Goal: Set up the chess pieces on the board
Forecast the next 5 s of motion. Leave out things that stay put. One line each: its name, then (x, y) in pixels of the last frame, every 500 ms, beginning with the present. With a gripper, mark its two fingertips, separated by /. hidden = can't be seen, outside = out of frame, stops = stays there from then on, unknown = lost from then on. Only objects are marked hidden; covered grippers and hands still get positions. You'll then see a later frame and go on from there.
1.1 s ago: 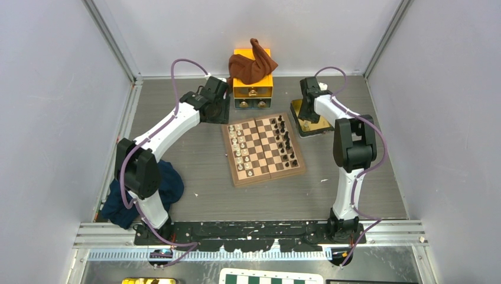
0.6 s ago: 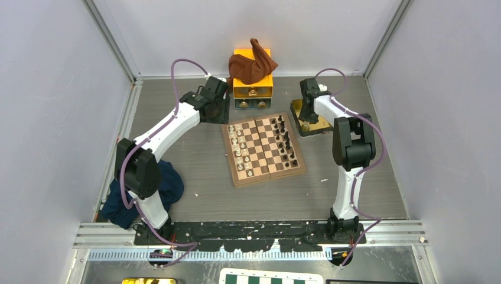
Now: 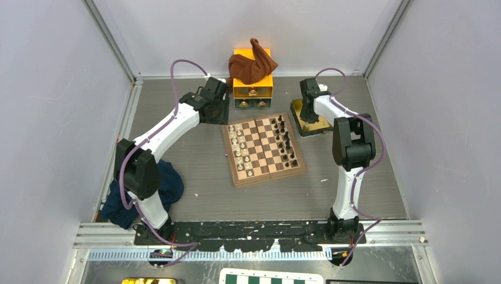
robot's left gripper: (212, 121)/(224, 121) (206, 121)/(218, 121) (200, 119)/(213, 120) (188, 121)/(203, 121) (183, 124)/(199, 124) (181, 125)/(197, 125) (179, 125)/(195, 124) (172, 124)/(189, 123) stops
robot's right gripper: (308, 122)/(309, 122) (312, 112)/(313, 113) (286, 115)/(288, 115) (254, 144)/(256, 143) (244, 159)/(246, 158) (241, 165)/(243, 164) (240, 168)/(242, 167) (241, 170)/(242, 169) stops

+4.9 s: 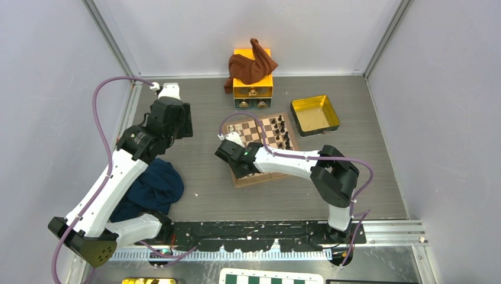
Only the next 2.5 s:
robot's left gripper: (170, 125)/(187, 124) (170, 125)/(187, 124) (170, 125)/(188, 124) (165, 124)/(190, 123) (155, 111)/(184, 107) (156, 119)/(182, 116)
robot's right gripper: (241, 173)/(243, 171) (241, 173)/(245, 171) (242, 171)/(246, 169) (239, 150)/(247, 145) (289, 93)/(312, 94) (342, 92)/(363, 101)

